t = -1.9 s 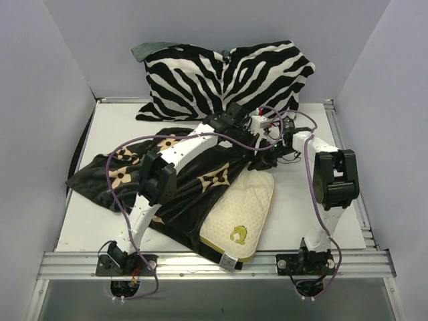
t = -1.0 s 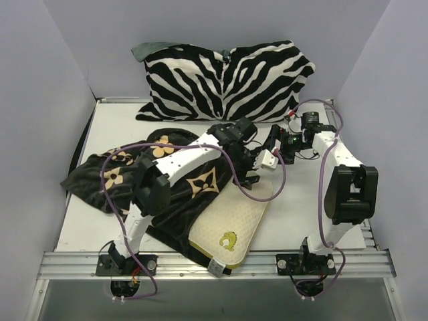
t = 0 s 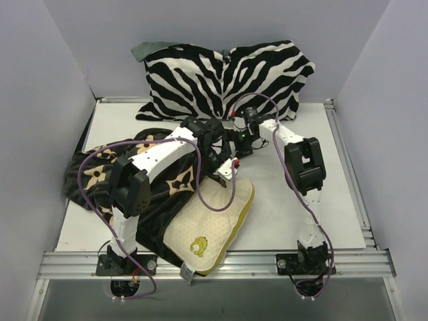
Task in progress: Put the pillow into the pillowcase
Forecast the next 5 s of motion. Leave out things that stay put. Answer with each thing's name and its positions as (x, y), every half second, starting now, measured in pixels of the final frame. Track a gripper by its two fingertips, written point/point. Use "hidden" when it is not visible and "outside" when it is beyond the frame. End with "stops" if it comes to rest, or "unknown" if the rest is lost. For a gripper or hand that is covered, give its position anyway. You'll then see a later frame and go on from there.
cream pillow with yellow trim: (182, 204) (184, 199) (191, 184) (195, 177) (195, 178) (204, 174) (217, 167) (220, 170) (222, 183) (229, 193) (227, 197)
black pillowcase with tan flowers: (147, 189) (152, 187) (162, 175) (167, 167) (167, 167) (181, 166) (193, 164) (194, 169) (196, 182) (194, 202) (195, 204)
robot's left gripper: (227, 188)/(227, 188) (225, 186)/(225, 186) (230, 170)/(230, 170) (229, 139)/(235, 152) (215, 138)/(224, 150) (230, 152)/(230, 152) (260, 143)/(262, 145) (186, 121)/(198, 131) (207, 190)/(208, 190) (160, 151)/(171, 158) (141, 192)/(149, 198)
robot's right gripper: (220, 160)/(233, 160) (239, 169)/(239, 169) (274, 166)/(274, 166) (272, 148)/(286, 153) (244, 178)/(253, 187) (248, 179)/(249, 180) (256, 151)/(257, 152) (265, 161)/(278, 173) (263, 160)/(271, 167) (274, 156)/(289, 165) (273, 178)/(286, 184)

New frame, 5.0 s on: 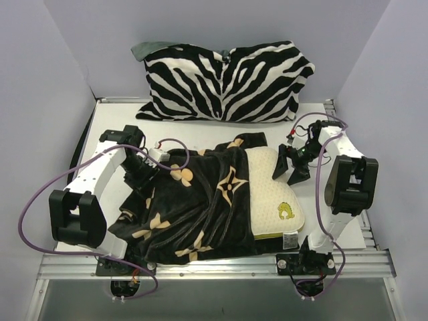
cream pillow with yellow trim: (227, 197) (225, 196) (222, 196) (218, 192) (213, 173) (211, 165) (208, 166) (200, 156) (186, 172) (179, 180) (181, 176)
black pillowcase with tan flowers: (195, 204) (191, 204) (188, 204) (185, 200) (187, 177) (187, 167) (183, 164) (181, 159) (161, 179) (151, 188) (153, 187)
robot's left gripper: (141, 194)/(148, 199) (146, 195)/(153, 201) (147, 172)/(147, 172) (134, 132)/(145, 141) (175, 179)/(181, 182) (179, 153)/(192, 164) (209, 187)/(213, 191) (252, 175)/(252, 175) (208, 183)/(212, 193) (223, 163)/(231, 182) (229, 185)/(229, 185)
robot's right gripper: (273, 178)/(286, 184) (271, 181)/(283, 188) (275, 185)/(277, 186) (267, 188)/(267, 188) (263, 186)/(264, 187) (258, 167)/(269, 178) (251, 187)/(255, 192) (225, 161)/(225, 162) (221, 173)/(225, 179) (242, 172)/(246, 179) (255, 172)/(264, 186)

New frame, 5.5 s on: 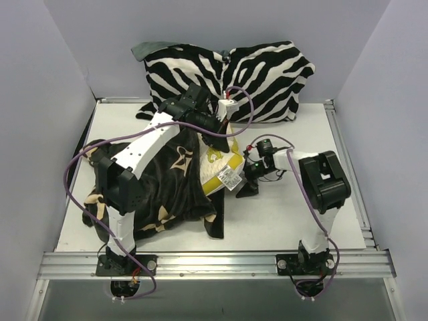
cream pillow with yellow trim: (183, 173) (183, 174) (182, 177) (185, 183) (187, 182) (147, 178) (143, 183) (167, 189) (169, 188) (172, 186) (175, 184)
black pillowcase with tan flowers: (154, 186) (156, 185) (158, 184) (156, 183) (155, 183) (132, 182) (127, 186) (142, 191) (146, 189) (150, 186) (153, 184)
robot's left gripper: (230, 151)/(230, 152) (223, 158)/(223, 158) (208, 177)/(210, 180) (238, 162)/(242, 175) (234, 173)/(237, 179) (173, 157)/(175, 160) (208, 178)/(208, 183) (230, 147)/(235, 163) (175, 138)/(189, 145) (211, 152)/(211, 152) (211, 140)/(221, 144)
robot's right gripper: (223, 187)/(235, 197) (216, 180)/(216, 180) (255, 180)/(255, 180) (251, 185)/(251, 185) (258, 183)/(258, 183) (287, 175)/(287, 175) (274, 165)/(279, 175) (251, 166)/(261, 176) (228, 161)/(234, 167) (223, 165)/(225, 167) (236, 158)/(240, 164)

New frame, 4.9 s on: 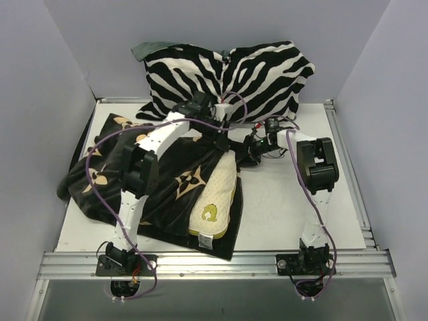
cream pillow with yellow trim: (175, 185) (175, 184) (184, 173) (191, 165) (191, 166) (191, 167) (188, 180) (186, 191) (190, 191) (195, 191) (246, 147)
black pillowcase with tan flowers: (153, 184) (153, 184) (167, 174) (177, 167) (179, 168) (180, 168) (172, 183) (165, 197) (167, 198) (170, 198) (214, 174)
robot's left gripper: (221, 146)/(229, 150) (186, 142)/(196, 147) (225, 146)/(225, 146) (201, 134)/(212, 141) (150, 190)/(158, 203) (185, 206)/(185, 206) (214, 199)/(214, 203) (180, 161)/(187, 171) (206, 167)/(220, 172) (231, 167)/(231, 167) (292, 122)/(292, 122)
robot's right gripper: (232, 161)/(235, 165) (228, 168)/(234, 175) (228, 168)/(229, 170) (246, 149)/(253, 159) (241, 175)/(251, 185) (232, 186)/(232, 187) (219, 177)/(220, 178) (231, 182)/(235, 186) (246, 167)/(251, 172) (231, 173)/(232, 176) (280, 114)/(279, 115)

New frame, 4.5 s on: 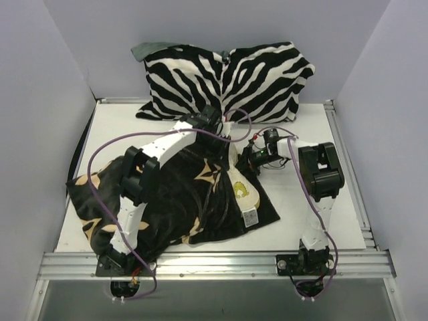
cream pillow with yellow trim: (194, 191) (246, 147) (255, 139) (217, 159) (221, 154) (231, 155) (242, 151) (252, 146) (258, 142) (261, 133) (266, 124)
black pillowcase with tan flowers: (169, 199) (214, 174) (240, 167) (205, 187) (206, 187) (209, 189) (215, 183) (222, 174) (224, 167) (232, 165) (243, 164)
robot's left gripper: (230, 169)/(230, 169) (288, 124)/(288, 124) (277, 123)/(277, 123) (229, 137)/(228, 139) (221, 136)/(221, 136) (219, 128)/(219, 128) (220, 124)/(220, 124) (229, 103)/(229, 103) (247, 92)/(247, 92) (236, 76)/(236, 76) (238, 78)/(238, 78)
robot's right gripper: (230, 174)/(232, 177) (275, 117)/(275, 118) (272, 114)/(272, 114) (216, 145)/(217, 144) (234, 123)/(247, 123) (246, 138)/(254, 155) (228, 122)/(228, 122) (275, 73)/(275, 73) (310, 98)/(308, 117) (277, 147)/(278, 168) (261, 134)/(260, 136)

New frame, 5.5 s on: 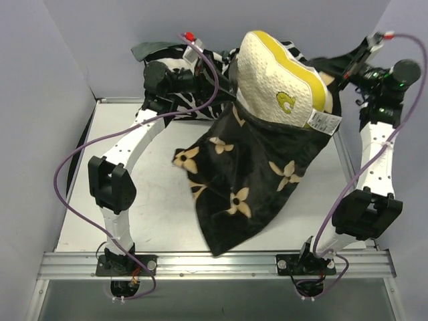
cream pillow with yellow trim: (270, 115) (264, 150) (254, 183) (251, 181) (230, 181) (214, 181) (221, 182) stops
black pillowcase with tan flowers: (253, 163) (277, 173) (283, 188) (279, 188) (253, 183) (226, 185) (234, 187) (229, 183) (231, 181) (230, 181) (227, 183)
robot's left gripper: (238, 89)/(237, 98) (203, 86)/(206, 95) (156, 129)/(168, 128) (163, 141)/(173, 140) (164, 155)/(174, 154) (149, 160)/(158, 155) (182, 160)/(182, 160) (190, 155)/(190, 153) (160, 153)/(166, 148) (176, 161)/(180, 158) (186, 162)/(186, 161)
robot's right gripper: (314, 64)/(314, 64) (268, 83)/(268, 83) (182, 169)/(185, 171) (236, 120)/(251, 120) (220, 141)/(220, 141) (191, 146)/(191, 146) (180, 139)/(180, 139) (157, 154)/(160, 153) (234, 122)/(246, 121) (240, 144)/(240, 143) (199, 146)/(199, 146)

